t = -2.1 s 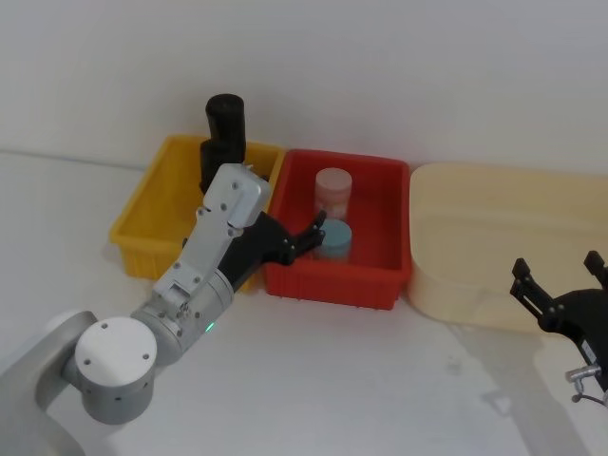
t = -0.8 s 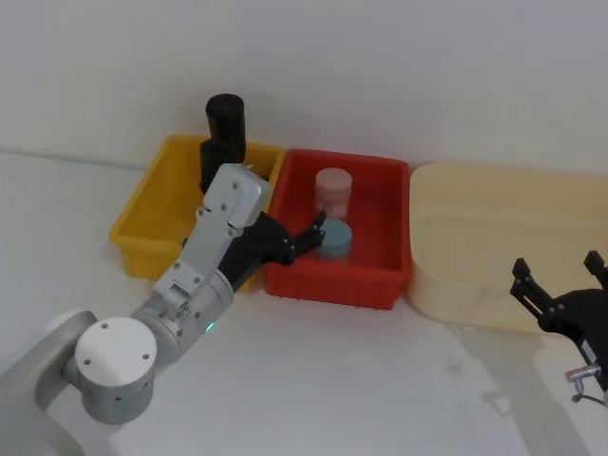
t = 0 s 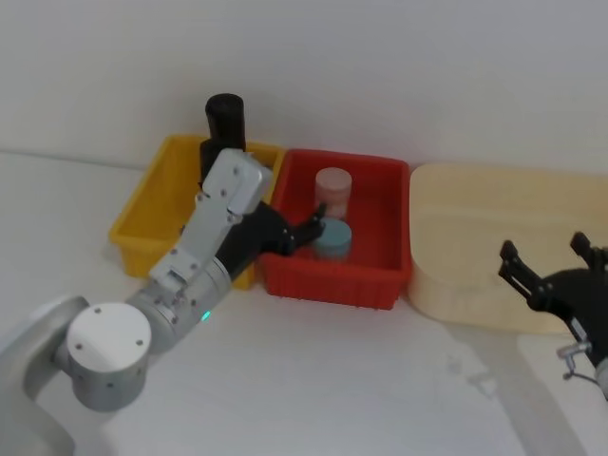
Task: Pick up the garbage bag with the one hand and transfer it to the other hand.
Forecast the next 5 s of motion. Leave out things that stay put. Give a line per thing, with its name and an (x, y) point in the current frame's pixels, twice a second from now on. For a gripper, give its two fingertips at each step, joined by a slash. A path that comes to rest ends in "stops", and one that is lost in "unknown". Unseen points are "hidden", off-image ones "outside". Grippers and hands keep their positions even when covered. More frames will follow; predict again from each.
left gripper: (265, 168)/(322, 206) (190, 128)/(249, 181) (111, 116)/(174, 154) (118, 132)/(177, 164) (147, 153)/(200, 182) (174, 157)/(220, 190) (197, 152)/(238, 184) (206, 152)/(244, 179) (209, 154)/(246, 180) stops
right gripper: (507, 245)/(578, 237) (451, 191)/(515, 182) (395, 165)/(456, 153) (365, 167)/(424, 156) (342, 175)/(398, 166) (318, 181)/(371, 173) (308, 196)/(359, 184) (306, 208)/(356, 194) (306, 219)/(356, 204) (309, 226)/(359, 211) (308, 232)/(358, 216)

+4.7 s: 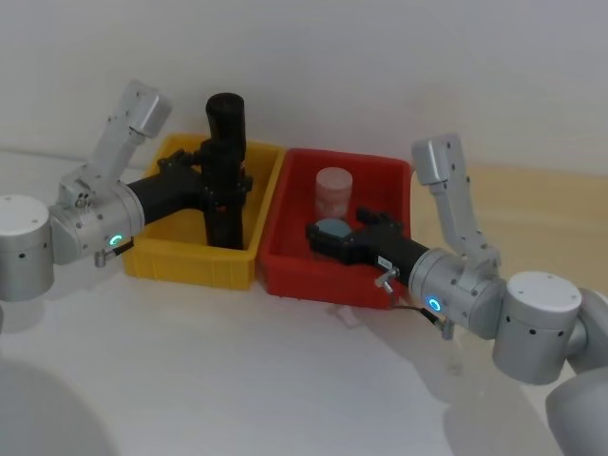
black garbage bag roll: (222, 196) (222, 196) (222, 196) (221, 196) (220, 197) (214, 183) (211, 131) (249, 98) (334, 103) (401, 104) (446, 96)
toothpick jar with blue lid: (332, 248) (332, 248) (331, 248) (331, 247) (331, 247) (326, 236) (333, 191) (386, 154) (474, 157) (501, 180) (483, 208)
left gripper: (211, 154)/(250, 181) (211, 153)/(250, 181) (212, 155)/(247, 180) (214, 158)/(241, 178) (216, 161)/(237, 177) (211, 145)/(231, 162) (204, 91)/(229, 108) (239, 51)/(267, 70) (329, 53)/(355, 72) (401, 54)/(425, 72) (448, 45)/(472, 64)
right gripper: (310, 228)/(360, 213) (308, 235)/(357, 218) (308, 237)/(353, 221) (310, 237)/(348, 222) (312, 237)/(344, 223) (308, 225)/(341, 210) (314, 177)/(353, 159) (367, 135)/(412, 119) (457, 136)/(504, 124) (497, 145)/(548, 136) (500, 148)/(557, 139)

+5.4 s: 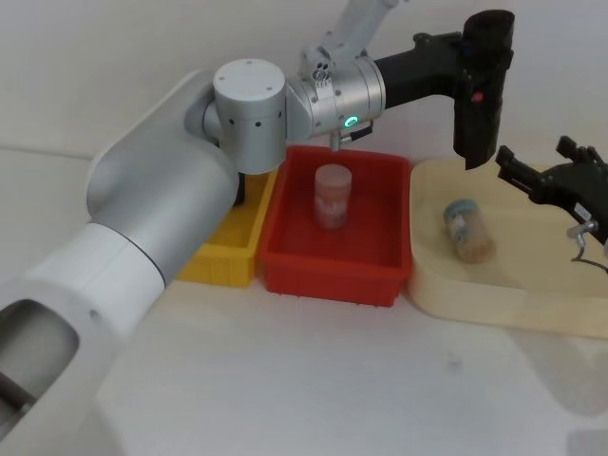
black garbage bag roll: (482, 90) (486, 91) (488, 91) (488, 91) (488, 91) (488, 91) (488, 91) (488, 91) (489, 89) (495, 86) (529, 89)
left gripper: (485, 38)/(510, 57) (490, 38)/(515, 57) (492, 39)/(517, 58) (493, 39)/(518, 58) (493, 39)/(518, 58) (493, 39)/(518, 58) (493, 39)/(518, 58) (493, 39)/(518, 58) (493, 38)/(518, 57) (488, 34)/(526, 62) (483, 32)/(531, 65)
right gripper: (503, 151)/(563, 142) (471, 157)/(532, 135) (466, 152)/(529, 131) (474, 144)/(539, 124) (470, 134)/(535, 113) (461, 119)/(525, 102) (458, 108)/(515, 93) (459, 101)/(506, 89) (461, 100)/(503, 89) (465, 99)/(508, 88) (499, 97)/(542, 89)

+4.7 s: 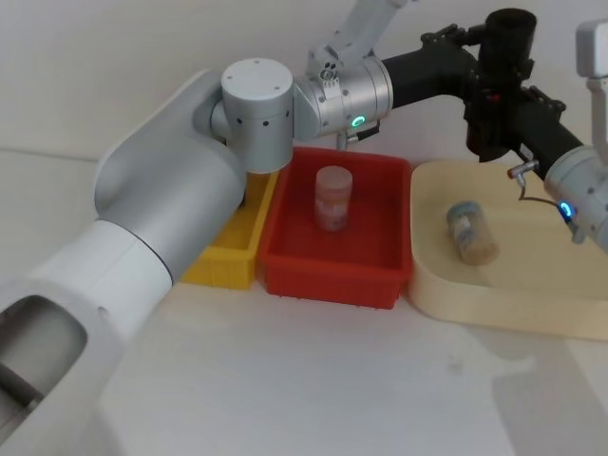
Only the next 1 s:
black garbage bag roll: (498, 85) (549, 91) (545, 173)
right gripper: (468, 99)/(511, 87) (520, 96)/(562, 89) (531, 108)/(585, 102)

